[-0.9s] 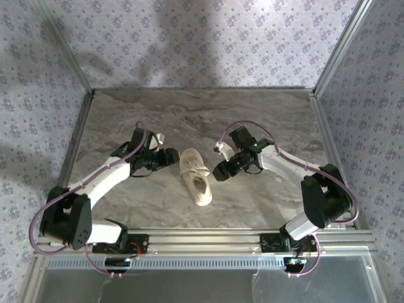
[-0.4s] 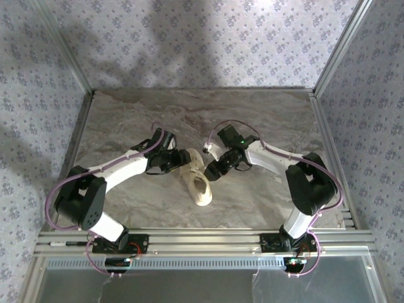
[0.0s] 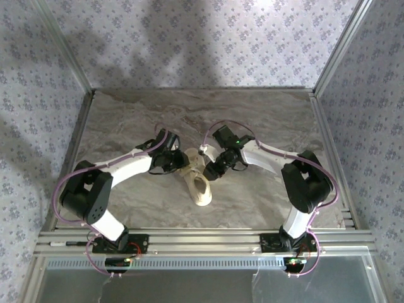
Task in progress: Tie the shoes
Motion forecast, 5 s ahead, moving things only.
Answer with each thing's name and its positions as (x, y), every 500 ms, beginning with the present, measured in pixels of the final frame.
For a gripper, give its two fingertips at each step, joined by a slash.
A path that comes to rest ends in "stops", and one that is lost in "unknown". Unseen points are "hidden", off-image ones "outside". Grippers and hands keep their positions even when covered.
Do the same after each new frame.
robot's left gripper: (183, 166)/(187, 164) (181, 164)/(181, 164) (181, 170)/(181, 170) (174, 177)/(174, 177) (174, 179)/(174, 179) (163, 179)/(172, 177) (169, 165)/(178, 165) (184, 165)/(191, 164) (187, 167)/(195, 167) stops
robot's right gripper: (205, 177)/(208, 173) (212, 173)/(212, 173) (219, 175)/(219, 175) (219, 178)/(219, 178) (218, 181)/(218, 181) (218, 181)/(226, 179) (215, 168)/(222, 166) (200, 170)/(207, 167) (201, 173)/(205, 171) (207, 170)/(207, 170) (212, 167)/(212, 167)

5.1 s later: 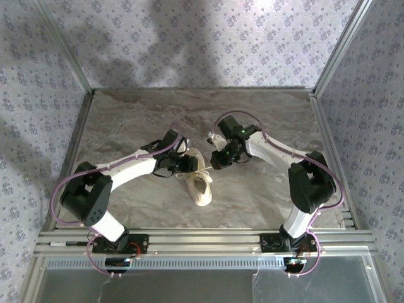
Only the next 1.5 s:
robot's left gripper: (188, 168)/(196, 168) (181, 161)/(194, 161) (124, 146)/(149, 145) (116, 164)/(139, 164)
robot's right gripper: (214, 167)/(214, 167) (214, 163)/(222, 160) (255, 150)/(275, 148) (271, 156)/(294, 158)

